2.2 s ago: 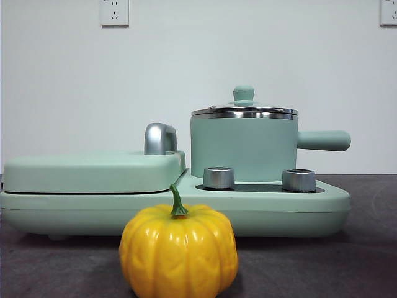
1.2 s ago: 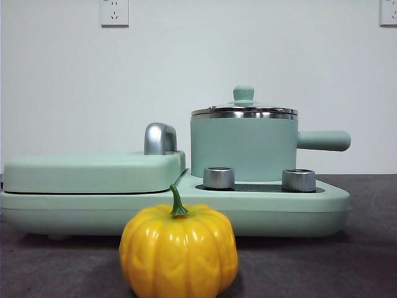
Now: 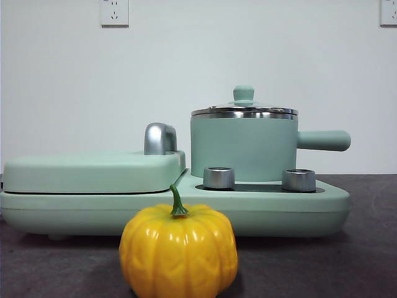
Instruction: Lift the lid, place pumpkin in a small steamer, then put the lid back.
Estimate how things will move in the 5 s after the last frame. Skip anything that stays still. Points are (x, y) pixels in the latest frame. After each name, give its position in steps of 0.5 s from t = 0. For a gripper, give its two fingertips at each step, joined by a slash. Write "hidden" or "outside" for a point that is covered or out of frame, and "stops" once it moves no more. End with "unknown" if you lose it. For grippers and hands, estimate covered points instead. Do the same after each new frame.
left gripper: outside outside outside outside (67, 23)/(64, 26) (105, 44)/(101, 48) (113, 50)/(106, 54) (125, 42)/(113, 47) (155, 29)/(139, 35) (192, 49)/(173, 56) (227, 60)/(207, 66)
right gripper: outside outside outside outside (328, 20)/(331, 25) (314, 39)/(318, 44) (309, 47)/(317, 51) (304, 47)/(321, 51) (302, 45)/(321, 50) (299, 41)/(318, 46) (297, 38)/(317, 44)

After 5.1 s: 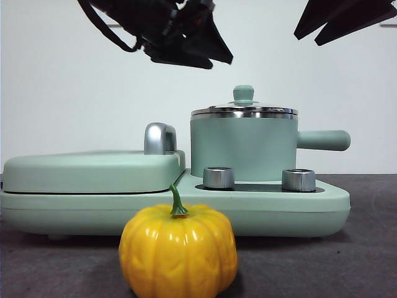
glass lid with green knob: (244, 104) (244, 104) (244, 104) (244, 104) (245, 104) (246, 99) (244, 79) (220, 69) (177, 57) (130, 44) (80, 40)
left gripper: (231, 61)/(211, 67) (247, 66)/(227, 72) (253, 81)/(234, 86) (258, 92)/(239, 97) (258, 92)/(241, 96) (258, 86)/(241, 90) (256, 62)/(239, 67) (234, 53)/(216, 57) (193, 41)/(174, 44) (147, 26)/(128, 29) (101, 21)/(80, 25)
right gripper: (297, 37)/(317, 43) (297, 37)/(317, 43) (297, 37)/(317, 43) (297, 37)/(317, 43) (297, 37)/(317, 43) (297, 37)/(317, 43) (297, 37)/(317, 43) (297, 37)/(317, 43) (295, 37)/(315, 44) (290, 37)/(310, 44) (240, 55)/(257, 63)

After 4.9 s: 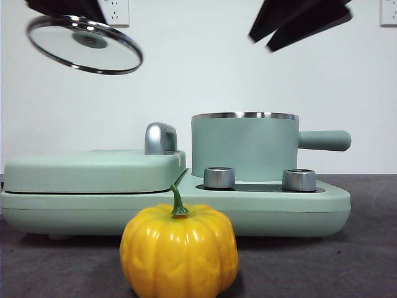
glass lid with green knob: (85, 43) (59, 30) stops
small yellow pumpkin: (179, 250) (179, 250) (179, 250) (180, 252) (207, 191) (256, 68) (273, 33) (261, 82) (249, 135) (245, 151) hidden
left gripper: (106, 24)/(85, 28) (83, 9)/(60, 13) stops
right gripper: (252, 40)/(270, 50) (194, 114)/(209, 117) (178, 214)/(200, 196) (187, 256)/(207, 231) (209, 184)/(240, 174) (248, 42)/(294, 53) (259, 14)/(304, 22) (244, 68)/(286, 73) (227, 125)/(265, 127) (219, 122)/(253, 125) (228, 63)/(261, 71)

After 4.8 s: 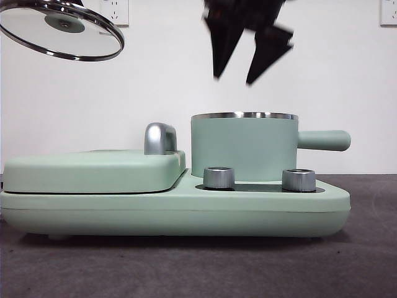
glass lid with green knob: (60, 28) (60, 29) (90, 39) (157, 61) (212, 76) (239, 93) (245, 99) (247, 103) (246, 103) (243, 100) (243, 100)
left gripper: (84, 7)/(61, 11) (84, 8)/(61, 12) (112, 18)/(91, 23) (173, 41)/(154, 46) (225, 57)/(208, 63) (251, 76)/(234, 81) (257, 82)/(240, 87) (260, 90)/(242, 95) (259, 90)/(242, 95) (256, 87)/(239, 92) (255, 84)/(238, 89)
right gripper: (216, 78)/(249, 84) (249, 39)/(284, 49) (310, 70)/(344, 80) (363, 80)/(386, 92) (385, 98)/(396, 111) (391, 105)/(396, 119) (395, 106)/(396, 120) (396, 107)/(396, 120) (396, 107)/(396, 121) outside outside

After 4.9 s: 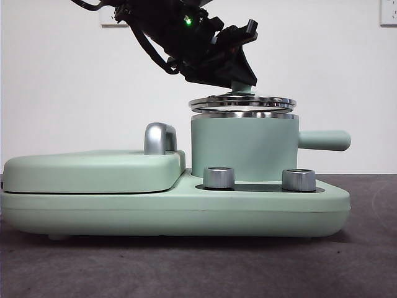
left gripper: (255, 83)/(238, 88) (256, 86)/(239, 91) (258, 93)/(241, 97) (251, 82)/(215, 93) (133, 63)/(91, 85) (29, 54)/(1, 85) outside outside outside outside outside
right gripper: outside outside outside outside outside (311, 94)/(353, 110) (316, 96)/(330, 102) (316, 94)/(322, 99) stops

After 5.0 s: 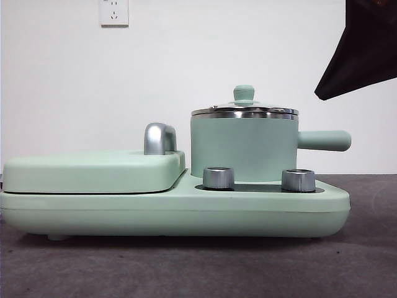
right gripper: (316, 94)/(322, 99) (316, 94)/(322, 99) (316, 94)/(322, 99) (326, 74)/(332, 79) outside outside outside outside outside outside outside

